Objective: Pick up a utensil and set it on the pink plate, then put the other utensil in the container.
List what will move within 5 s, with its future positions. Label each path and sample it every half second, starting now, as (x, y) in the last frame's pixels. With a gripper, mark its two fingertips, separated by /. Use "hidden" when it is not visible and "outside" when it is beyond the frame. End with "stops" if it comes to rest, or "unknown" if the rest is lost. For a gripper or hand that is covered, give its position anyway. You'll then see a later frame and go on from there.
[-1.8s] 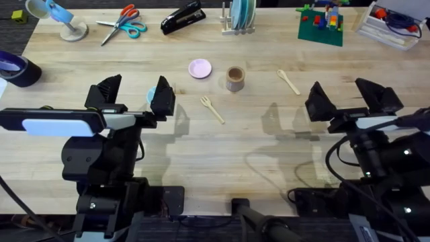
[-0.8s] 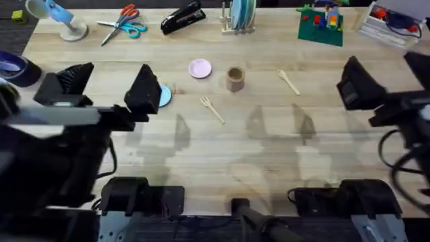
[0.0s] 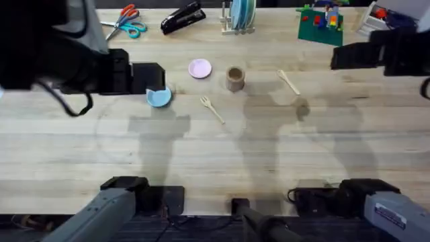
wooden fork: (212, 110) (212, 110) (212, 110) (212, 110) (212, 110) (212, 110) (210, 112) (208, 113) (205, 99) (195, 72) (189, 56)
robot's left gripper: (110, 87)/(152, 85) (124, 95)/(161, 91) (167, 97)/(201, 83) (191, 105)/(220, 91) (194, 106)/(221, 93) (194, 114)/(216, 101) (203, 109)/(207, 107) (206, 108)/(206, 108) (204, 100)/(204, 100) (194, 54)/(194, 54) (191, 51)/(191, 51)
robot's right gripper: (336, 61)/(379, 61) (330, 65)/(371, 64) stops

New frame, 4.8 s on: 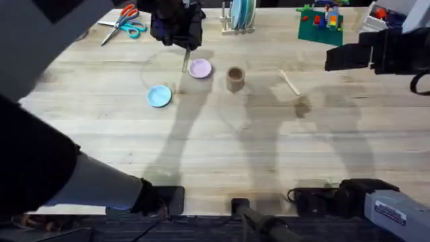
wooden fork: (188, 54) (191, 59) (195, 63) (197, 67) stops
robot's left gripper: (189, 45)/(190, 45) (196, 54)/(196, 54) (199, 60)/(199, 60) (199, 61)/(199, 61) (196, 62)/(203, 63) (187, 61)/(213, 64) (186, 52)/(214, 55) (185, 30)/(219, 34) (181, 54)/(203, 68) (189, 51)/(202, 72) (192, 54)/(204, 74)

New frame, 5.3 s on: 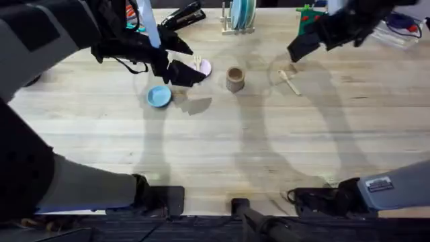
wooden spoon: (288, 81) (288, 81) (288, 81) (291, 65) (295, 48) (297, 19) hidden hidden (262, 1) (255, 8) (245, 23)
robot's right gripper: (295, 58)/(325, 47) (281, 78)/(306, 66) (278, 85)/(301, 74) (287, 82)/(288, 82) (288, 70)/(288, 70) (298, 15)/(298, 15) outside outside outside (256, 3)/(256, 3) (246, 26)/(246, 26)

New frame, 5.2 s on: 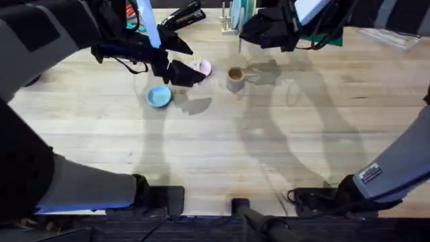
wooden spoon: (241, 30) (239, 43) (239, 50) (239, 58) (238, 61) (237, 66) (236, 69) (234, 70) (230, 71) stops
robot's right gripper: (242, 32)/(242, 32) (240, 45)/(240, 45) (240, 54)/(240, 54) (240, 54)/(240, 54) (239, 57)/(239, 57) (238, 64)/(238, 64) (237, 69)/(237, 69) (239, 78)/(236, 59) (242, 79)/(239, 53) (256, 53)/(264, 29) (267, 69)/(275, 49)

